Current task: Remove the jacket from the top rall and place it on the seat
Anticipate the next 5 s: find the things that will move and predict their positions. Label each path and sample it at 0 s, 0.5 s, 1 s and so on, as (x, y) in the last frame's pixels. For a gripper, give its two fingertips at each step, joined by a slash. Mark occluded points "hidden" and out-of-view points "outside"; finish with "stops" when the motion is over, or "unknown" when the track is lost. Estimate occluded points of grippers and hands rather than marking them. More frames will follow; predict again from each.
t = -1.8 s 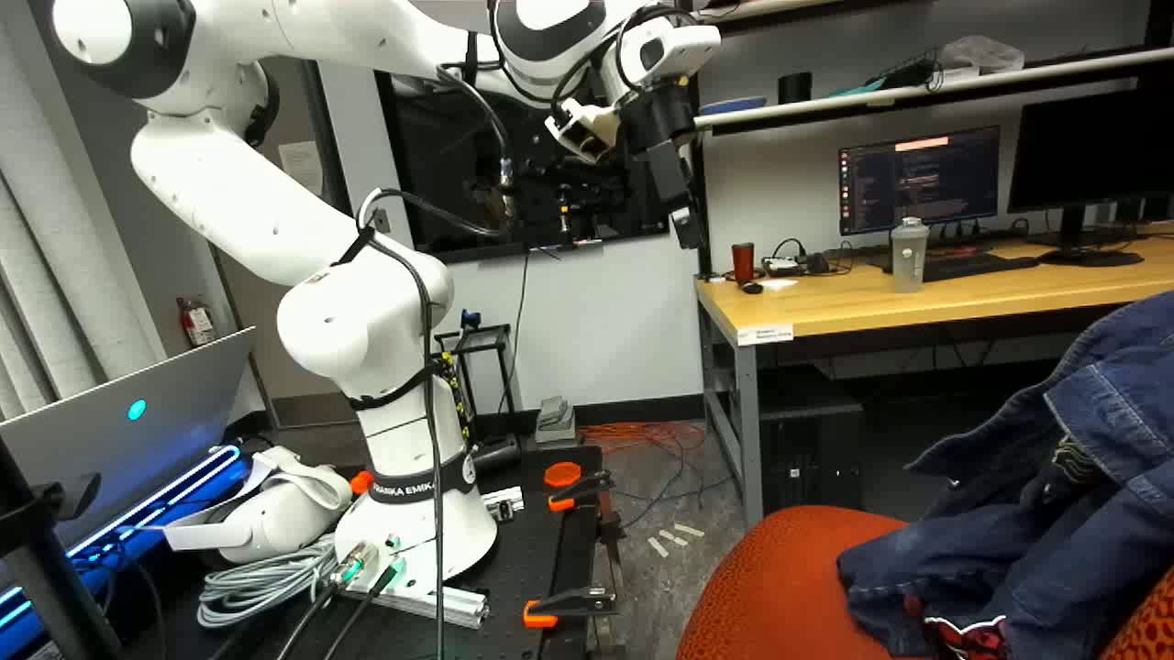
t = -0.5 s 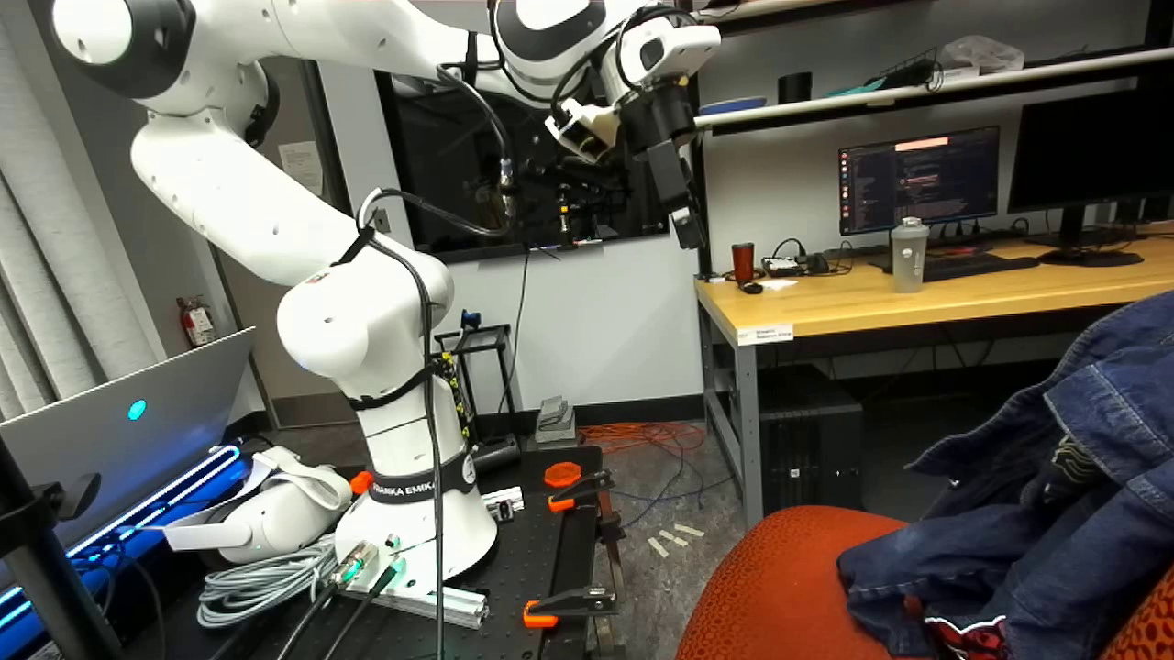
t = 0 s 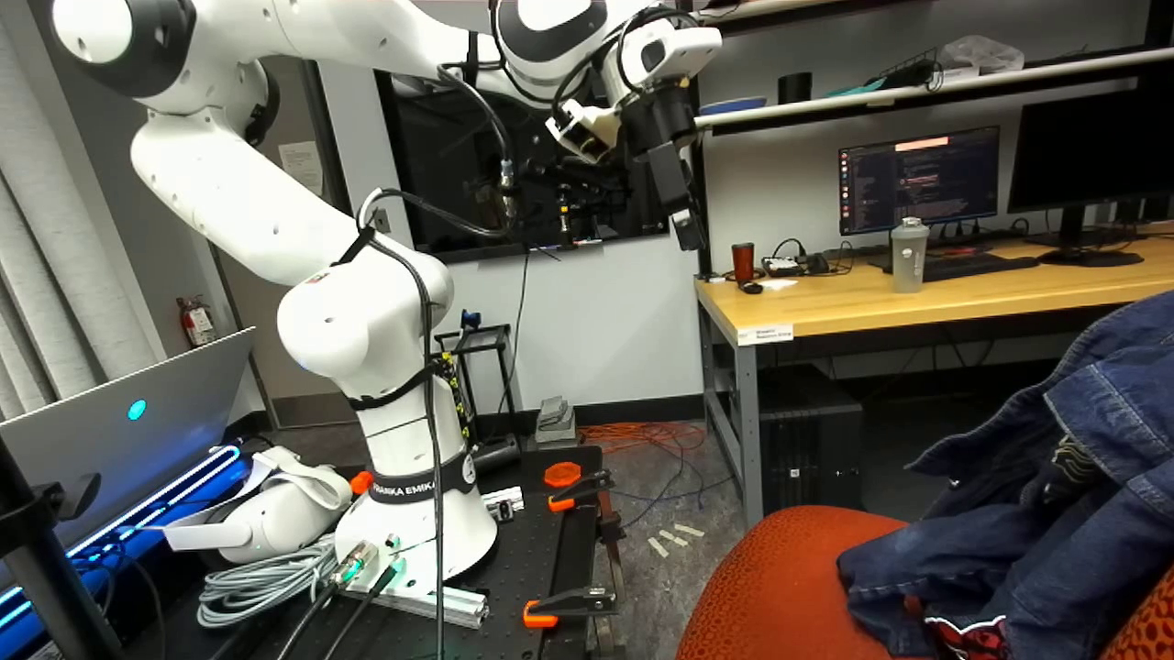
gripper: (694, 245)/(700, 246) (769, 206)/(761, 211) (778, 207)/(769, 211) (797, 227)/(788, 229) (878, 291)/(863, 281) (941, 310)/(914, 294) (1002, 330)/(969, 312) (1054, 351)/(1025, 329) (1105, 361)/(1076, 337) (1110, 347)/(1077, 325) (1139, 350)/(1102, 329)

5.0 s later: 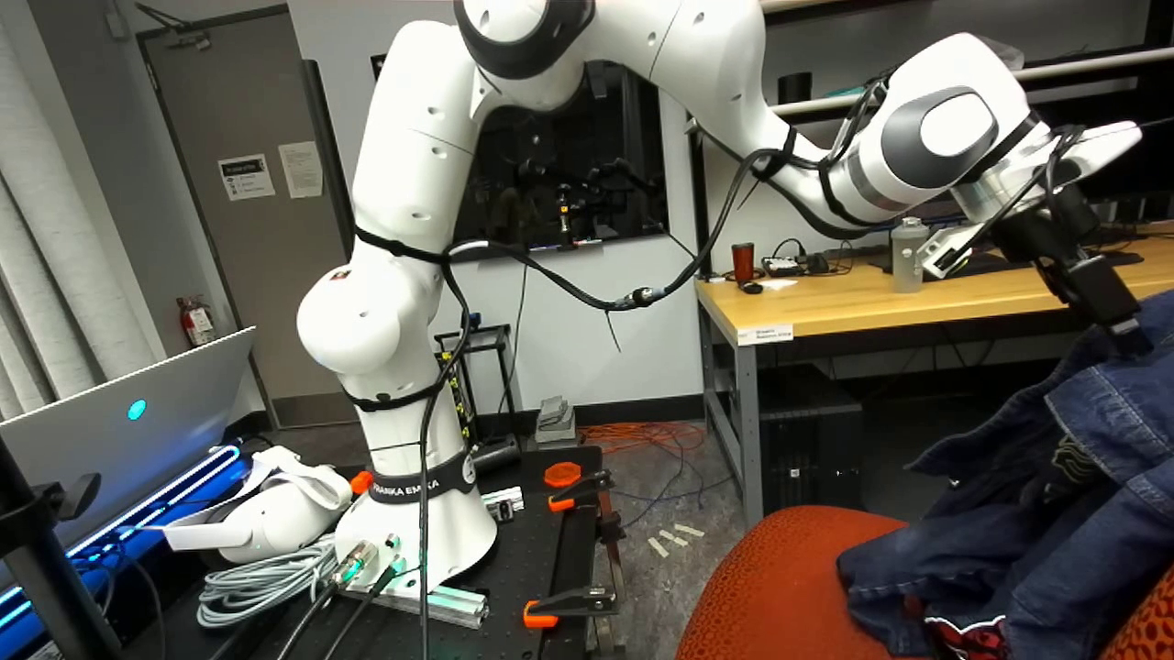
blue denim jacket: (1049, 510) (1049, 510) (1049, 510) (1057, 499) (1067, 453) (1066, 392) (1039, 338) (1005, 328) (980, 301) (970, 293) (960, 284)
gripper: (1139, 350)/(1102, 329) (1144, 365)/(1118, 349) (1160, 359)/(1155, 356) outside outside (1161, 29)/(1156, 29) (993, 58)/(990, 58) (908, 63)/(905, 63) outside outside outside

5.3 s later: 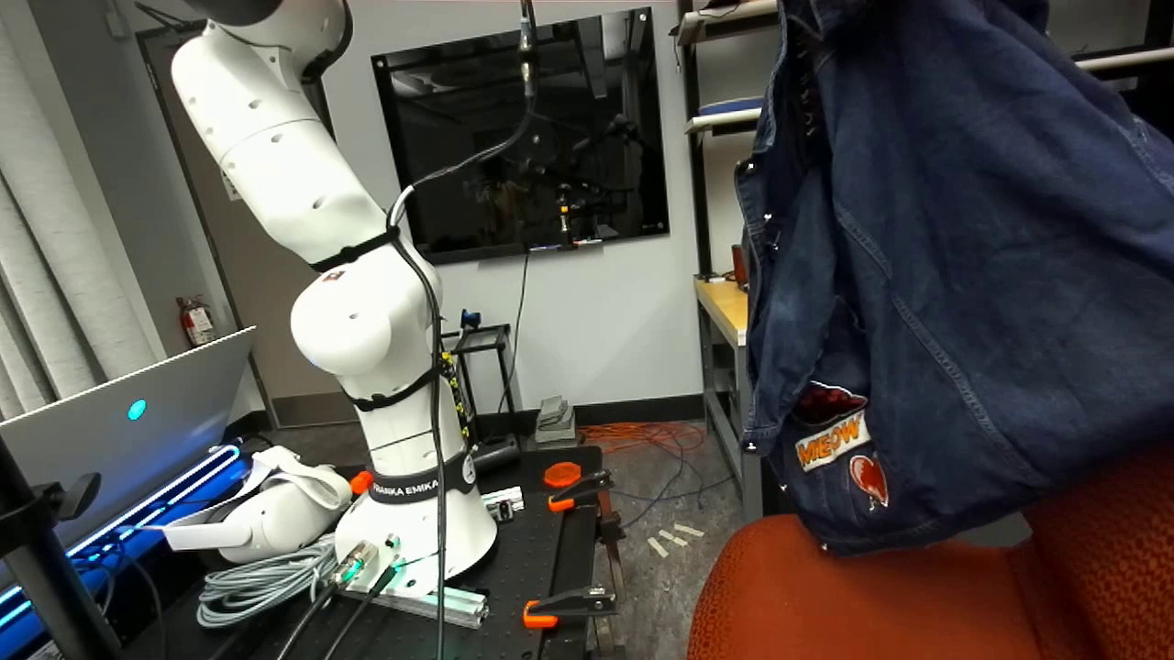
blue denim jacket: (954, 279) (957, 352) (960, 426) (964, 496) (976, 505) (990, 513) (1000, 521) stops
gripper: outside outside (819, 222)/(816, 221) (824, 342)/(822, 340) (875, 383)/(873, 381) (910, 402)/(900, 393) (935, 383)/(912, 366) (1013, 321)/(981, 308) (1086, 294)/(1045, 278) (1157, 293)/(1107, 277) outside/(1142, 297)

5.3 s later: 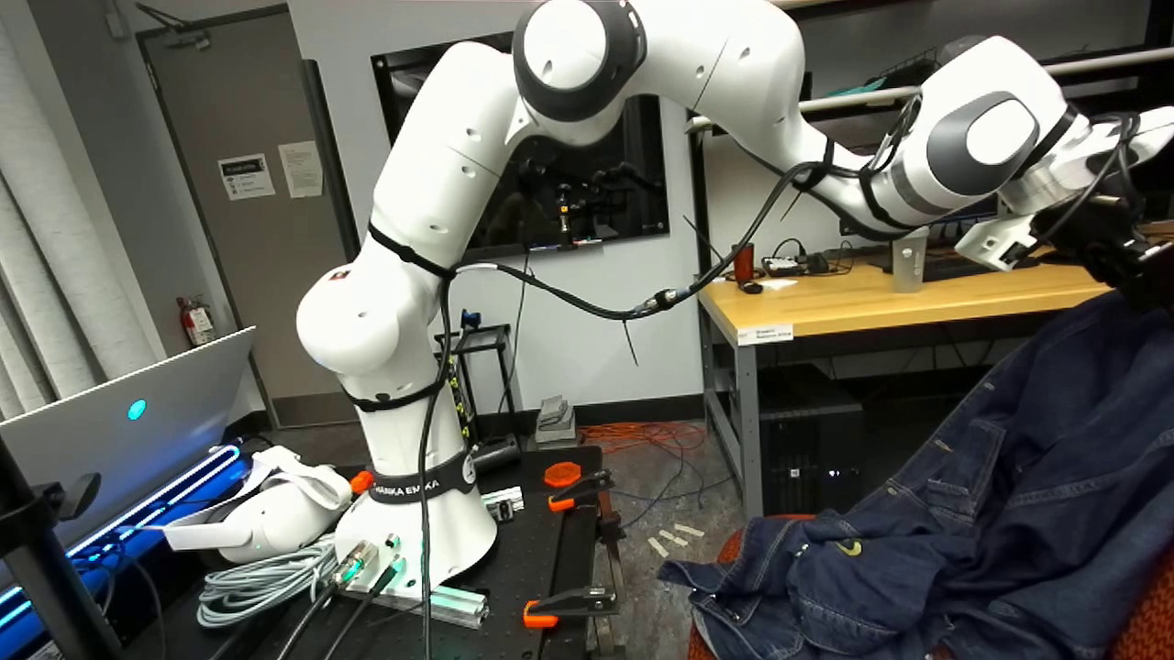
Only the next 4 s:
blue denim jacket: (1000, 523) (1007, 524) (1005, 524) (943, 546) (901, 565) (891, 575) stops
gripper: outside/(1158, 310) outside (1168, 313)/(1167, 312) (975, 320)/(974, 320) (849, 405)/(849, 404) (853, 464)/(848, 453) (846, 473)/(835, 443) (852, 465)/(839, 432) (872, 425)/(856, 394)

